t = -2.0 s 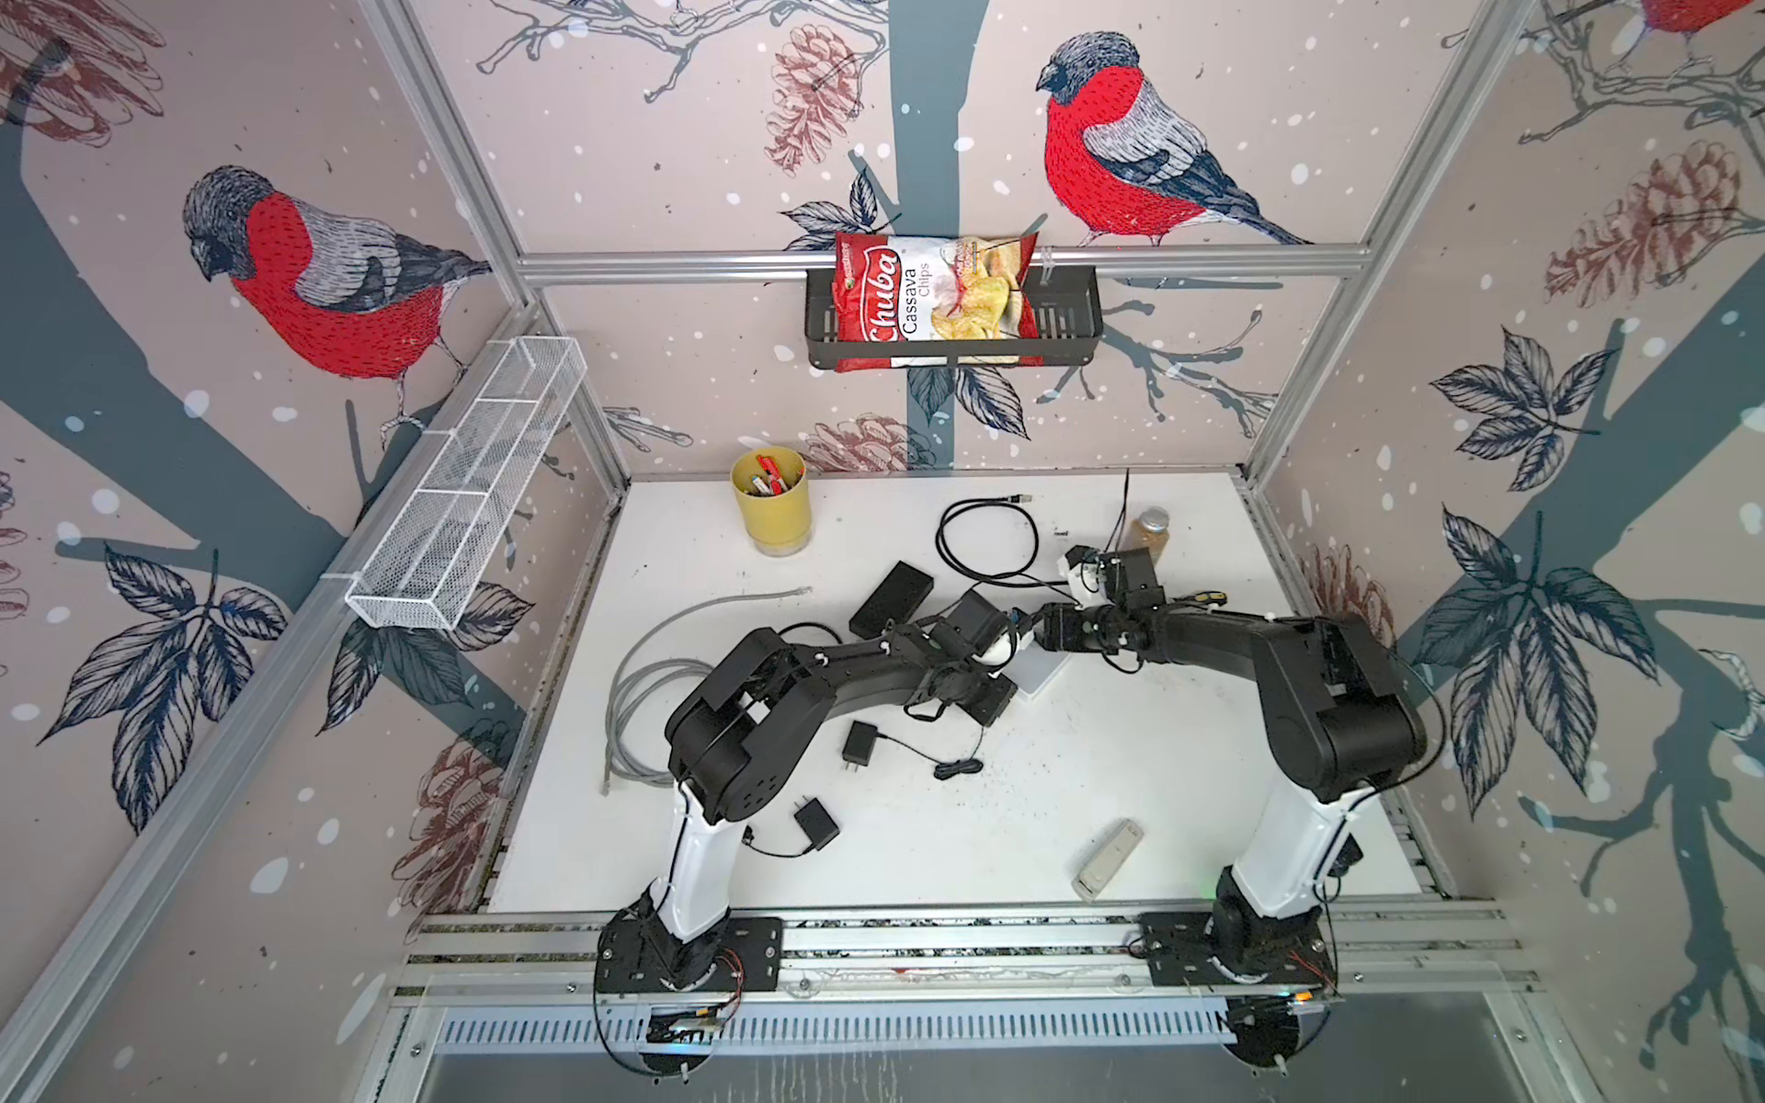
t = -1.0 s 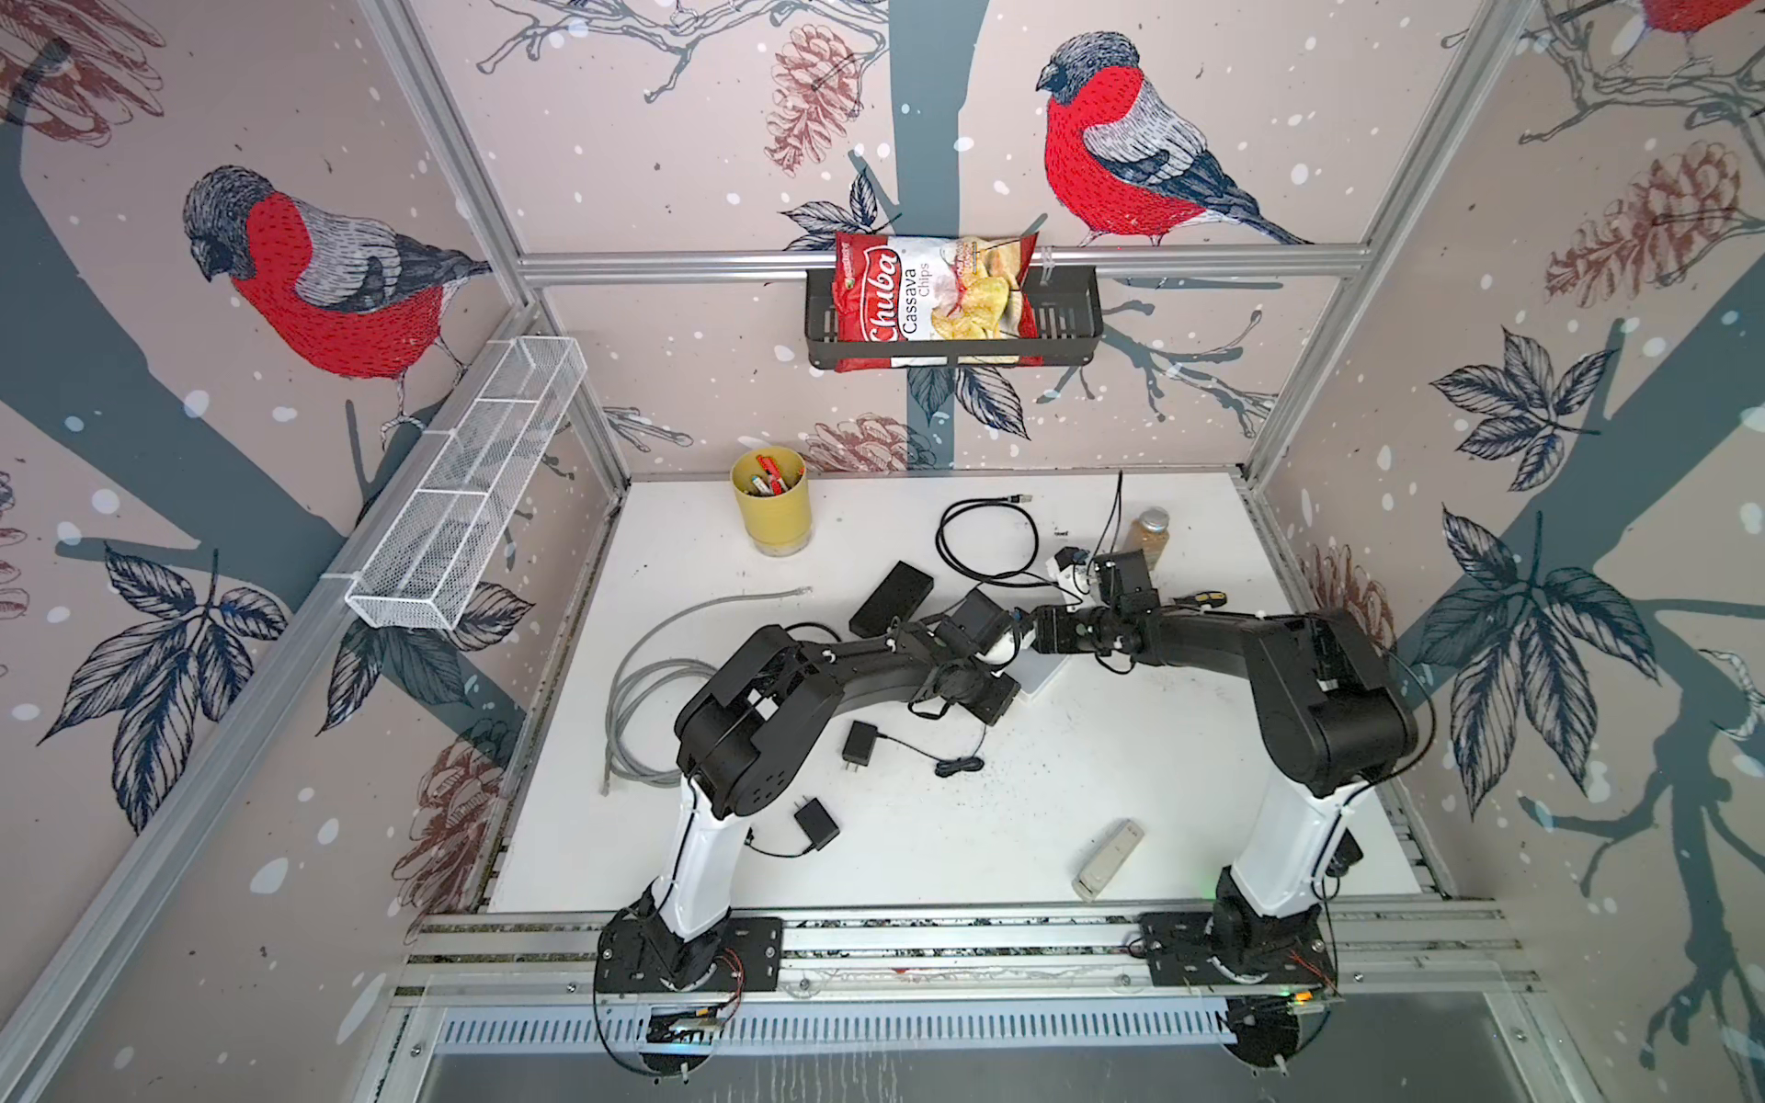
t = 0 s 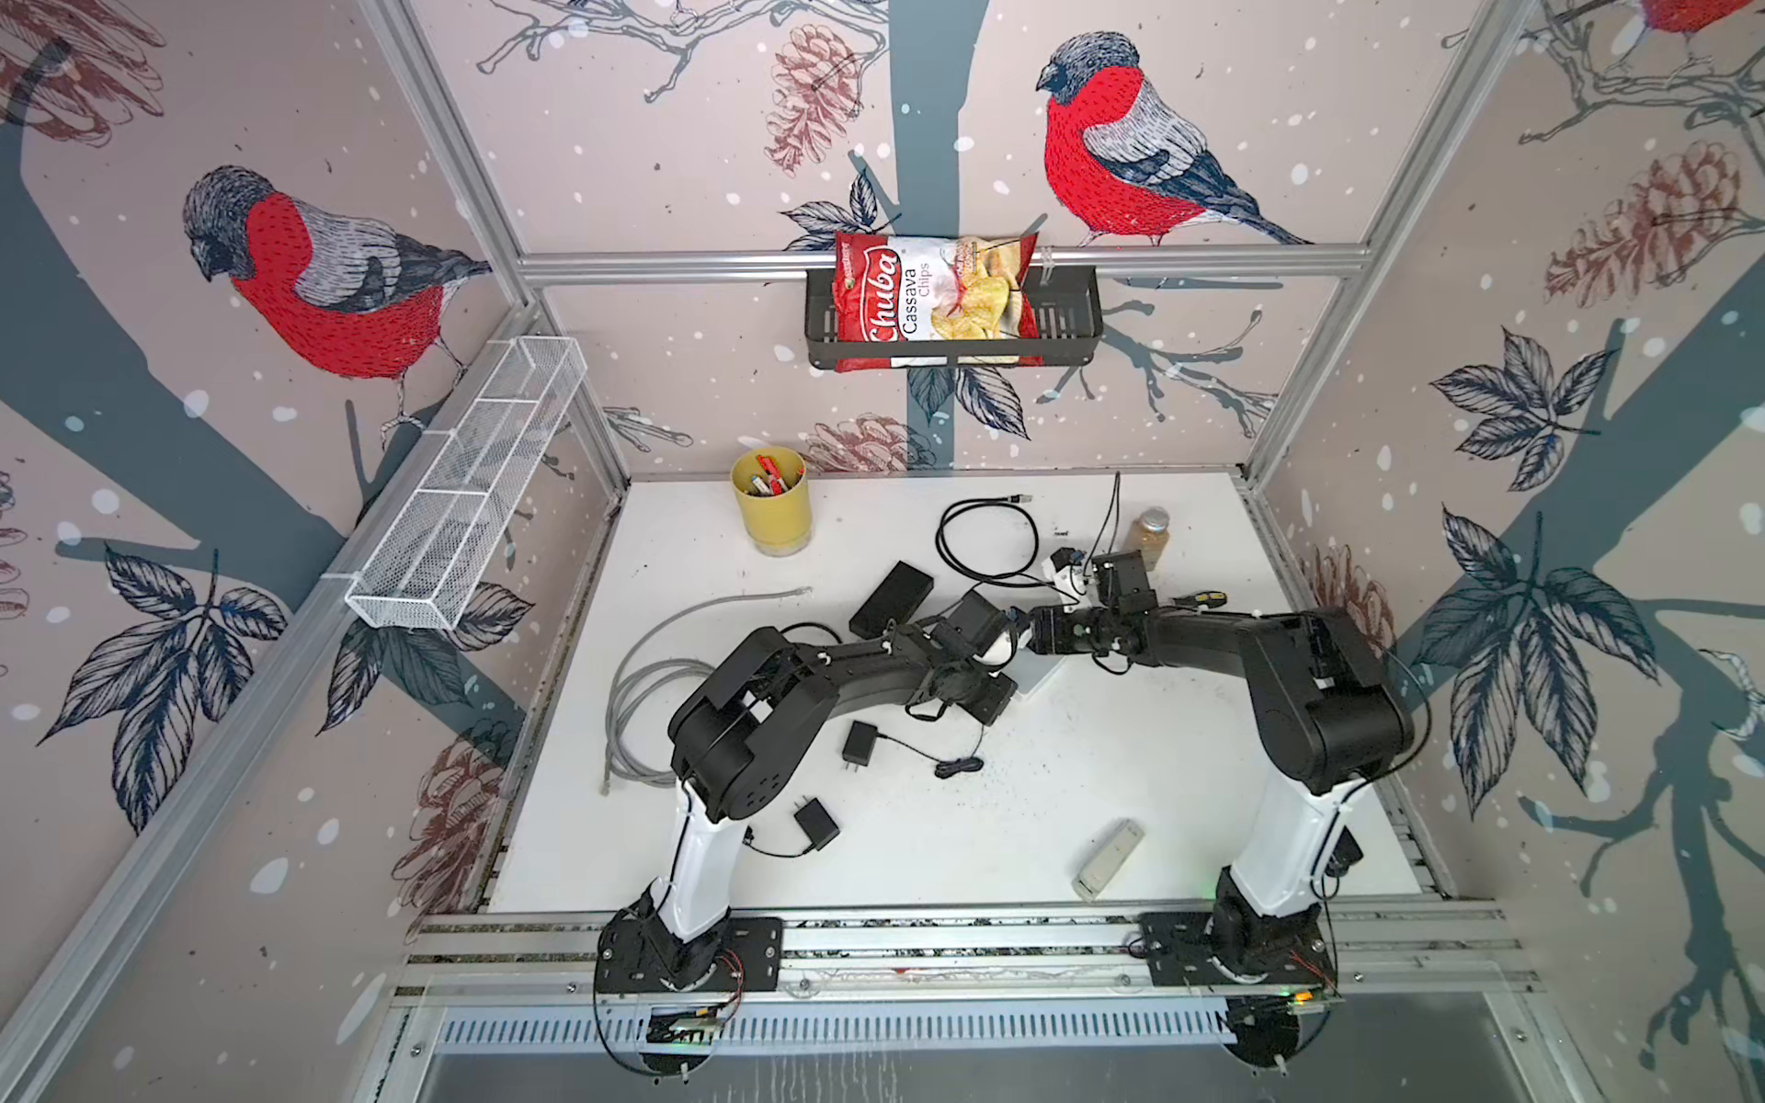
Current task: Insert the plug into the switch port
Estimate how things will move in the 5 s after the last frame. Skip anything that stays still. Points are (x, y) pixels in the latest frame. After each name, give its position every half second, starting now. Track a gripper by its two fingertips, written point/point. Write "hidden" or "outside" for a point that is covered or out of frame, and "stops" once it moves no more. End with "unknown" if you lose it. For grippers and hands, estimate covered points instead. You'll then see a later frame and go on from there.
robot's left gripper: (998, 696)/(1000, 698) (999, 695)/(1001, 697) (995, 692)/(998, 695) (989, 696)/(992, 697) (988, 692)/(990, 694) (988, 692)/(991, 694) (989, 681)/(993, 684) (967, 661)/(986, 674) (972, 688)/(987, 698) stops

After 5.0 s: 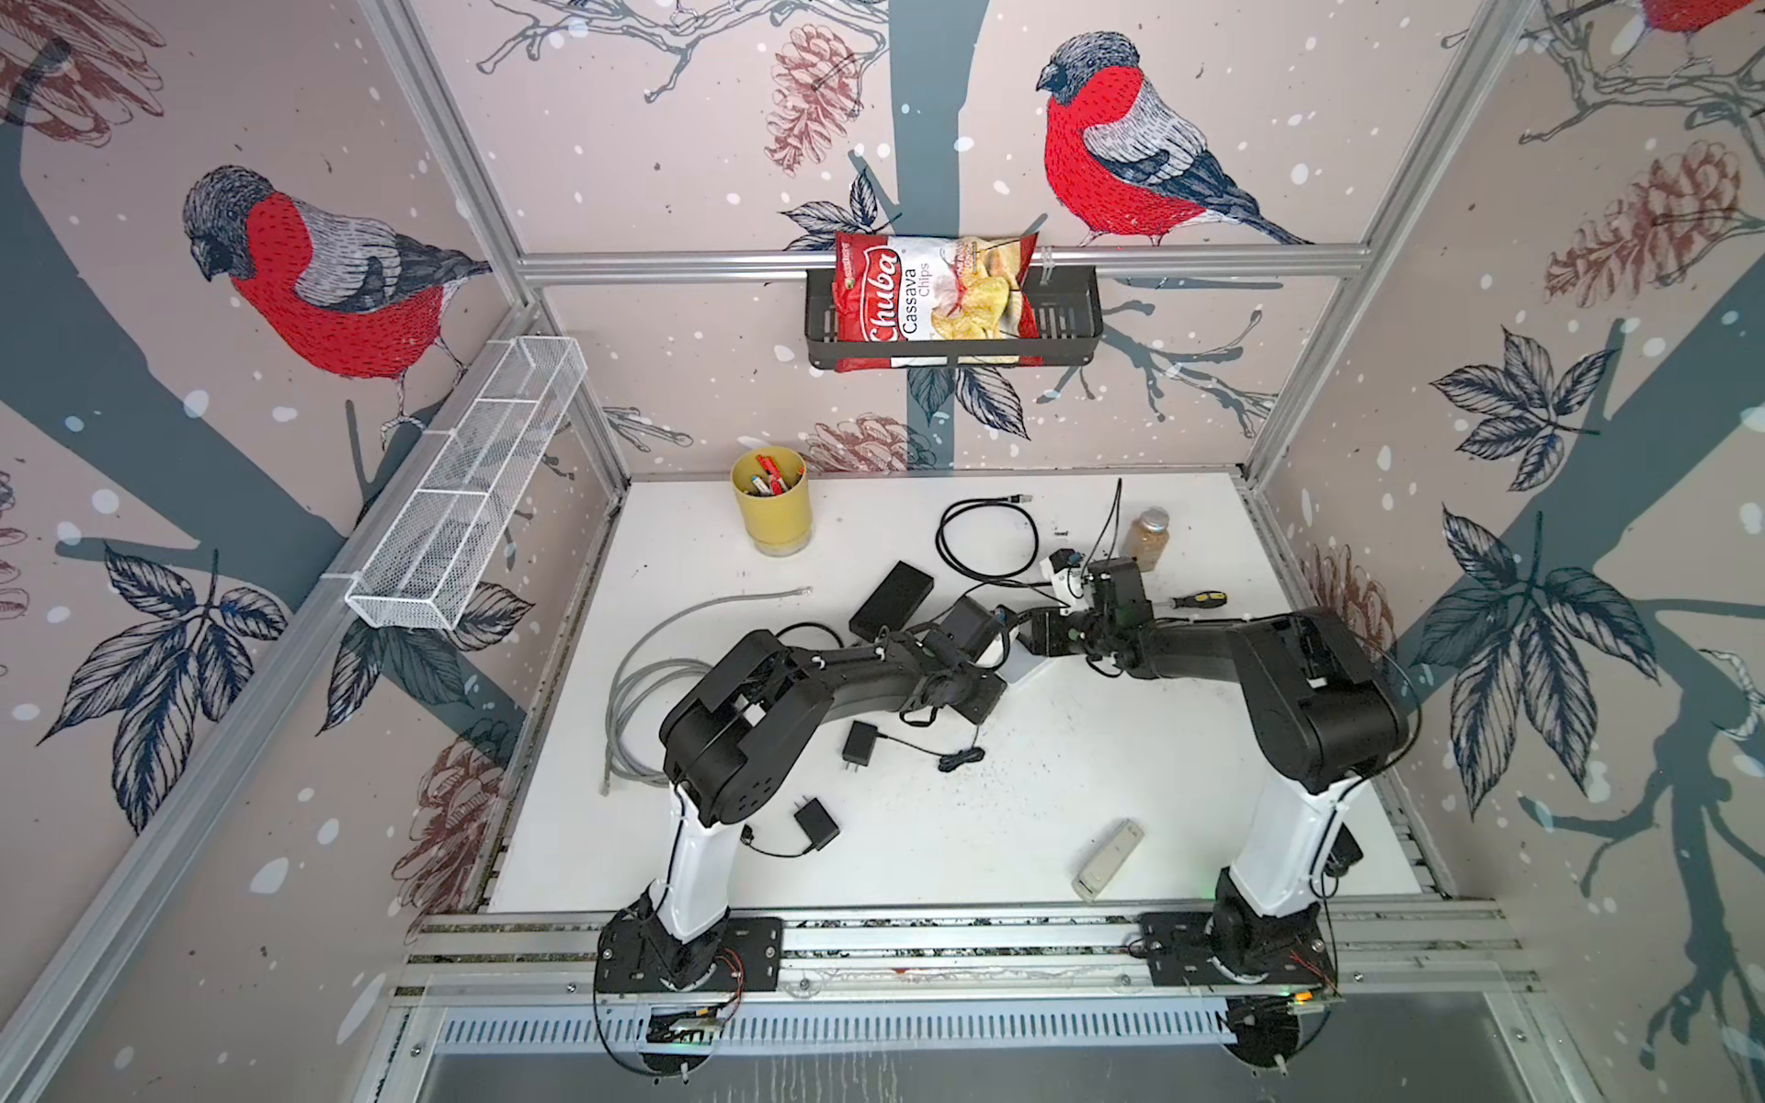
black power adapter with cord: (860, 742) (860, 742) (860, 742) (860, 742) (860, 742) (860, 742) (860, 742) (860, 742) (860, 742) (907, 737) (956, 731)
robot's left gripper: (983, 688)/(985, 690) (982, 690)/(984, 692) (984, 698)/(986, 699) (983, 703)/(984, 704) (980, 705)/(982, 706) (981, 700)/(983, 702) (991, 659)/(1009, 676) (999, 629)/(1025, 644) (992, 660)/(1018, 673) (1017, 671)/(1043, 680) (1017, 653)/(1042, 664)
robot's right gripper: (1010, 636)/(1033, 635) (1008, 640)/(1032, 637) (1010, 647)/(1035, 642) (1009, 652)/(1035, 646) (1004, 656)/(1030, 648) (1004, 651)/(1033, 644) (1026, 636)/(1063, 636) (1052, 659)/(1091, 675) (1020, 652)/(1051, 676) (1008, 609)/(1037, 631) (1009, 601)/(1037, 622)

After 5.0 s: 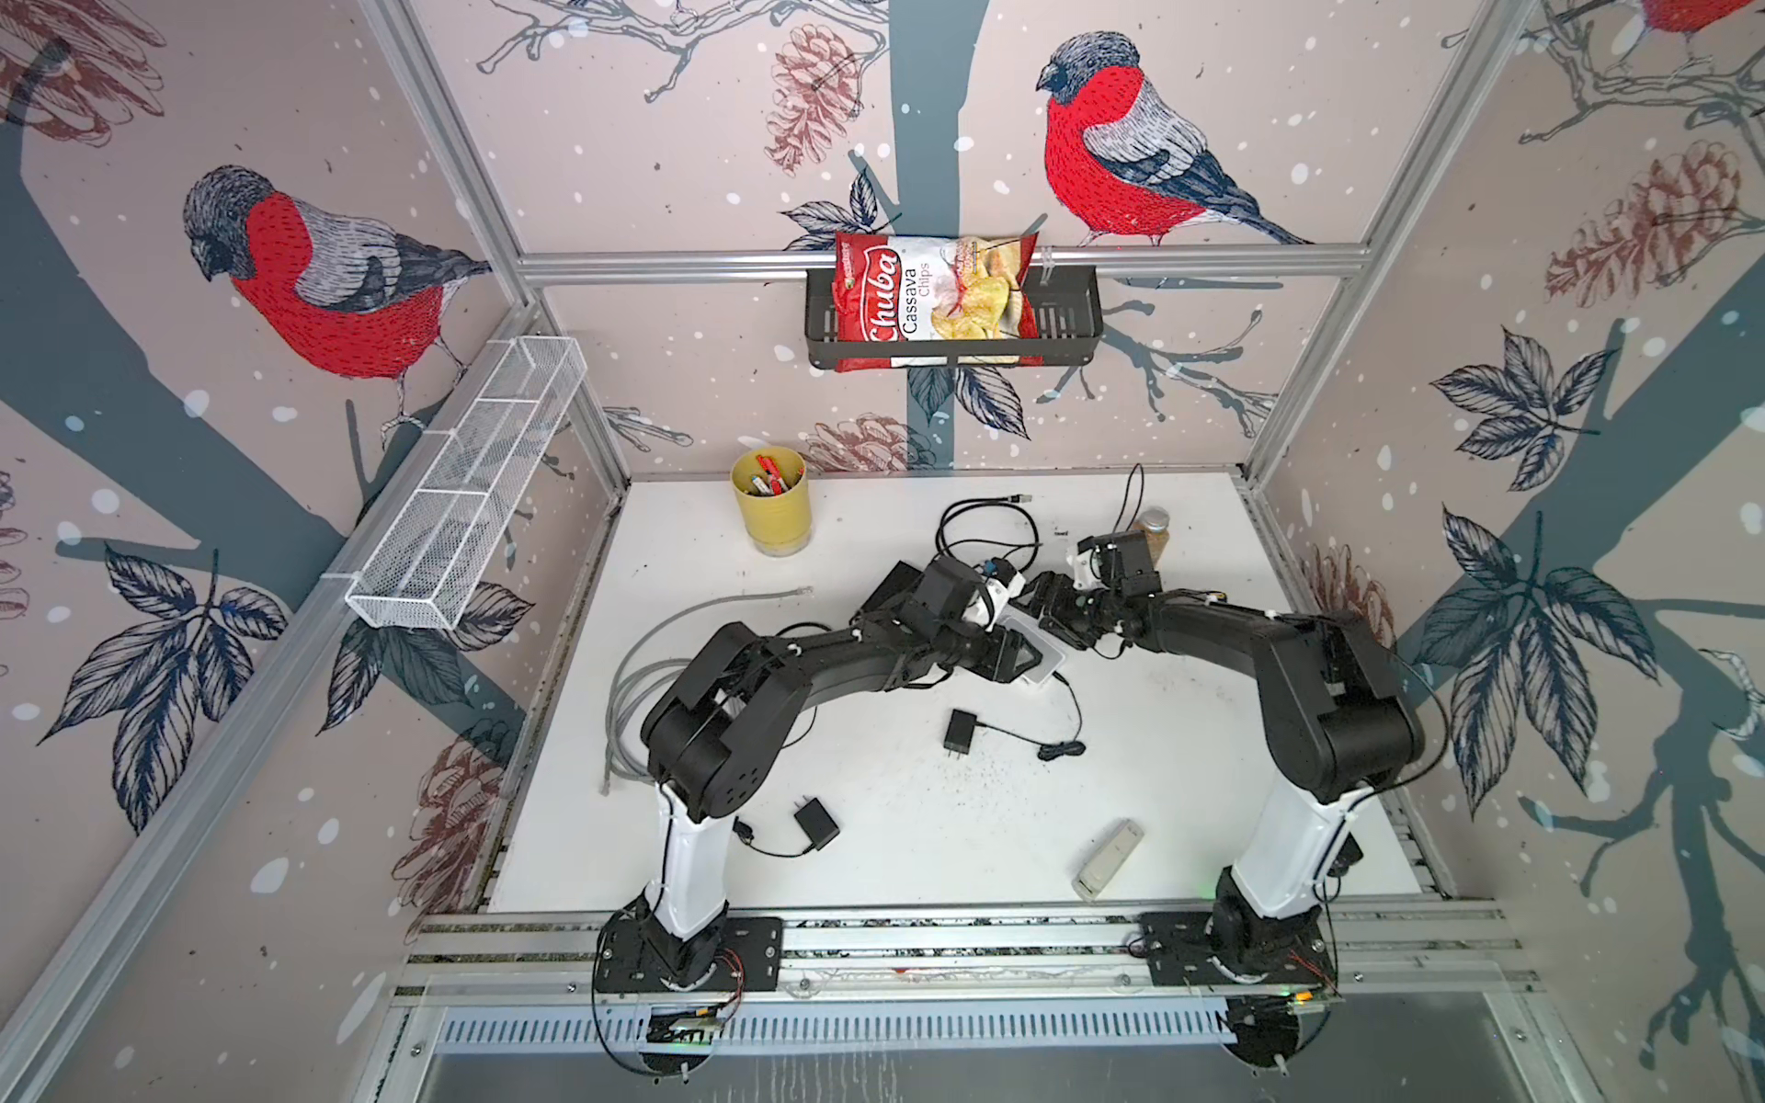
black ethernet cable: (990, 543) (990, 543) (990, 543) (990, 543) (988, 548) (978, 569) (971, 576) stops
robot's left gripper: (1013, 648)/(1039, 658) (930, 620)/(963, 628) (891, 594)/(927, 598) (905, 577)/(940, 583) (955, 565)/(977, 576) (1023, 566)/(1039, 582) (1036, 588)/(1049, 598) (1045, 588)/(1057, 597) (1050, 594)/(1057, 599) (1052, 594)/(1056, 596) (1034, 597)/(1038, 601)
robot's right gripper: (1011, 600)/(1039, 621) (1040, 600)/(1074, 617) (1066, 579)/(1097, 590) (1076, 573)/(1104, 584) (1076, 572)/(1093, 580) (1072, 591)/(1081, 597) (1064, 575)/(1071, 580) (1064, 577)/(1070, 583) (1061, 578)/(1067, 583) (1057, 575)/(1070, 587) (1070, 583)/(1087, 599)

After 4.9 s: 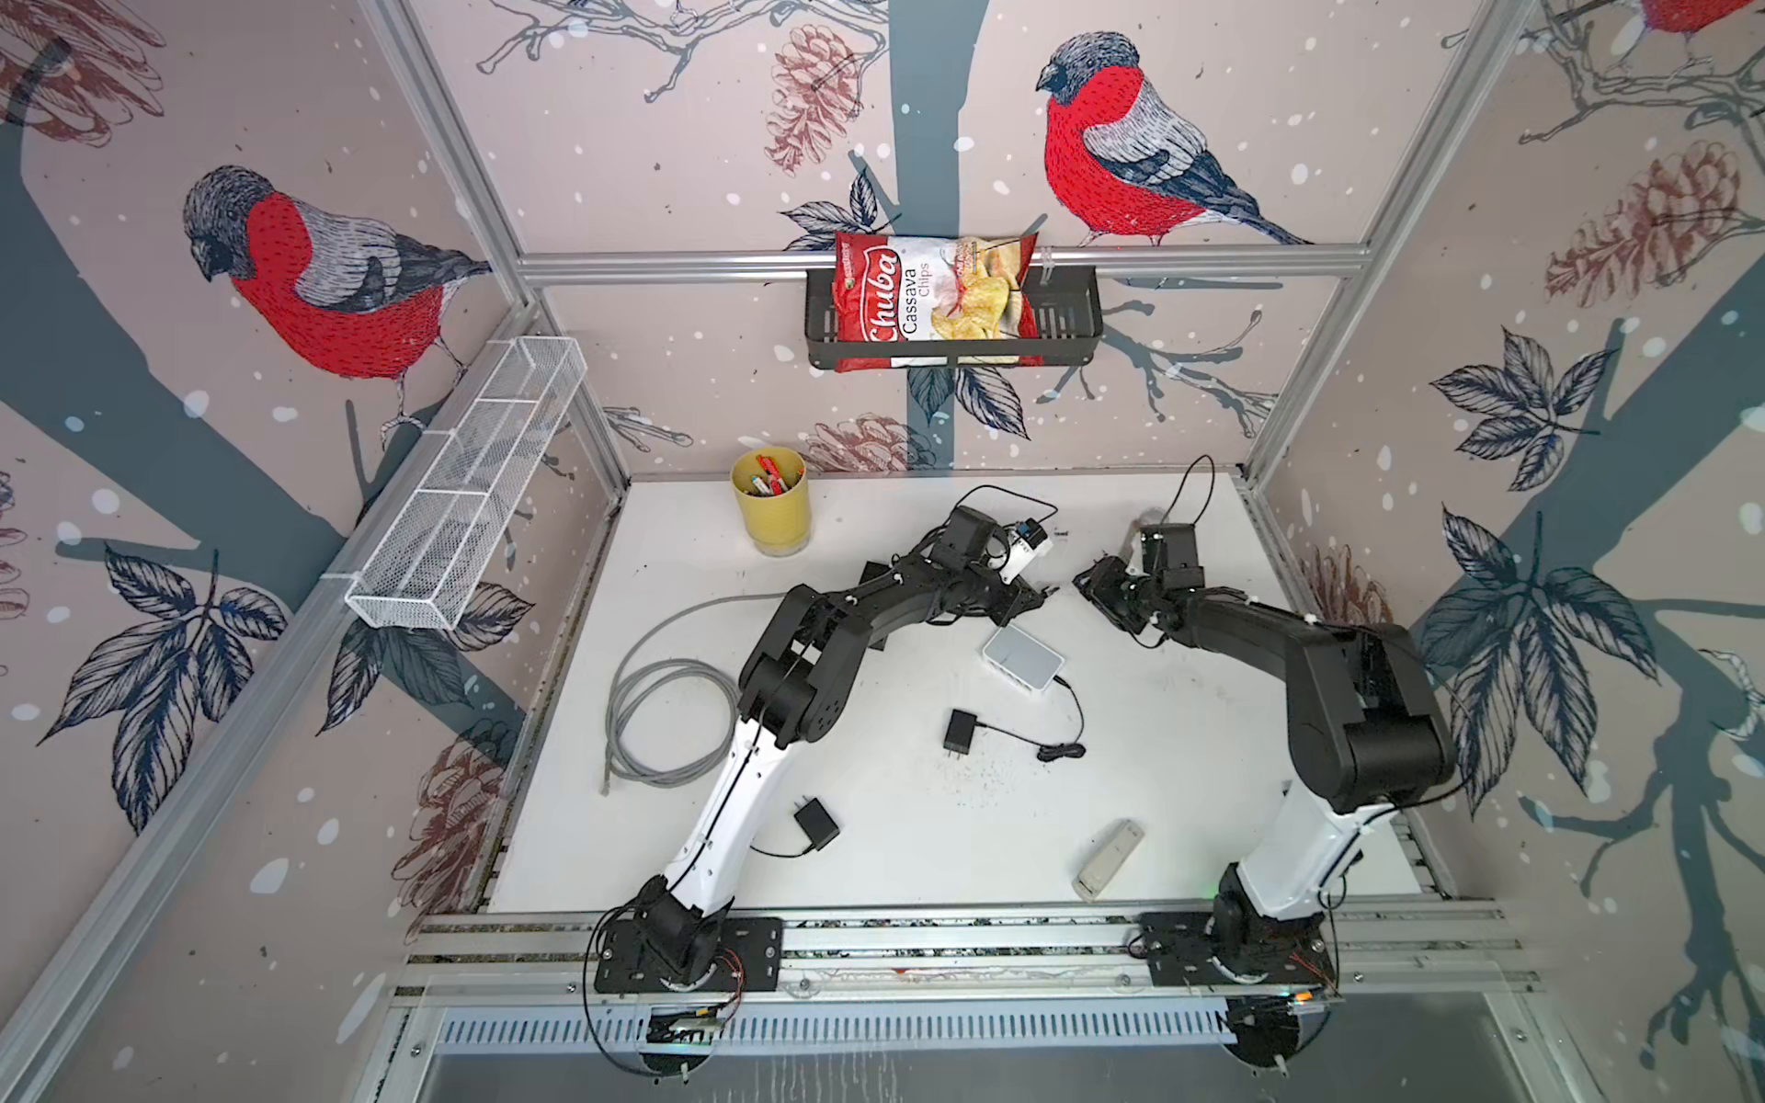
black ethernet cable: (965, 576) (961, 575) (956, 574) (954, 574) (954, 574) (954, 574) (954, 574) (934, 569) (908, 562) stops
robot's left gripper: (1036, 597)/(1040, 601) (1041, 603)/(1044, 608) (1038, 599)/(1044, 609) (1037, 595)/(1044, 605) (1040, 595)/(1045, 603) (1041, 599)/(1044, 604) (1041, 600)/(1044, 605) (1026, 588)/(1029, 593) (998, 566)/(1001, 570) (996, 564)/(999, 569) (990, 578)/(993, 583)
robot's right gripper: (1075, 579)/(1093, 597) (1055, 585)/(1064, 598) (1059, 591)/(1060, 593) (1055, 592)/(1057, 594) (1055, 589)/(1057, 591) (1056, 590)/(1057, 592) (1056, 591)/(1058, 593) (1069, 591)/(1089, 611) (1031, 644)/(1087, 637) (1011, 674)/(1062, 649) (1037, 662)/(1079, 650)

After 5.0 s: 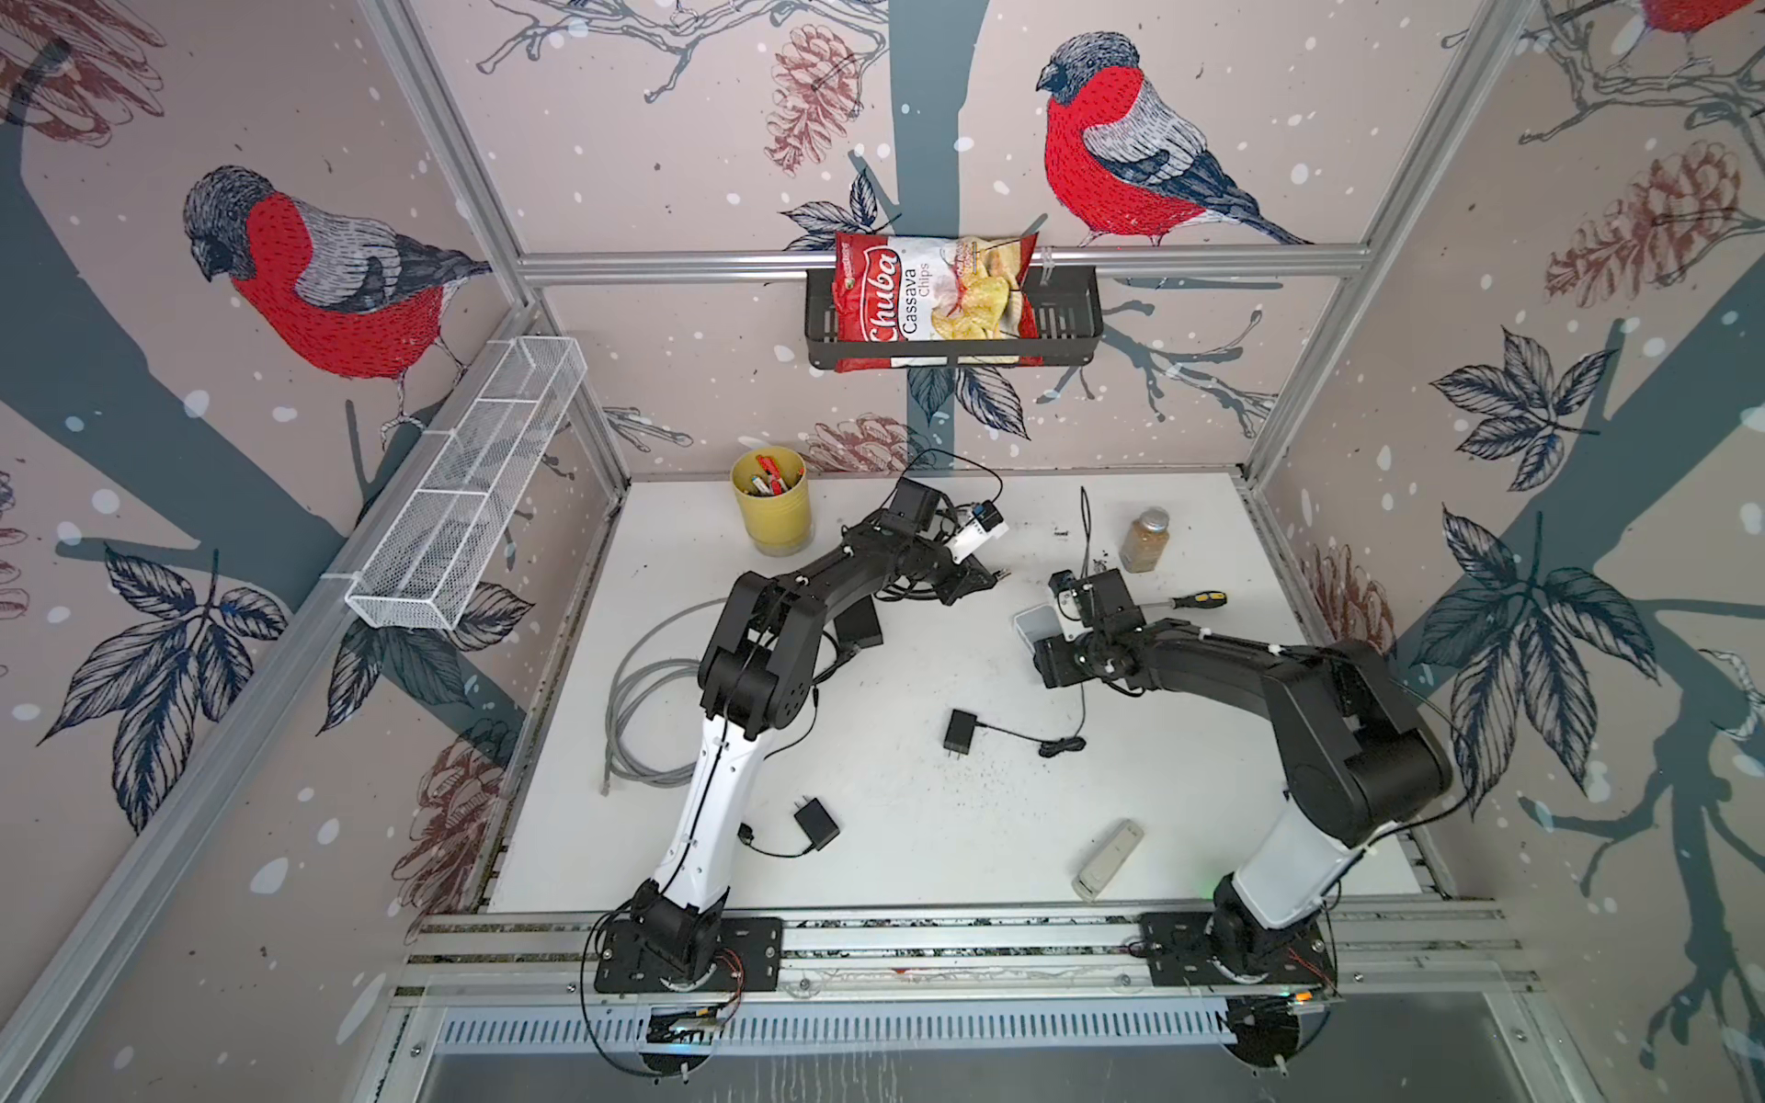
black ethernet cable: (899, 560) (916, 568) (926, 570) stops
robot's left gripper: (990, 578)/(993, 583) (994, 612)/(997, 617) (1010, 613)/(1012, 619) stops
robot's right gripper: (1037, 662)/(1079, 650) (1055, 644)/(1109, 645) (1066, 609)/(1105, 623) (1059, 615)/(1097, 627) stops

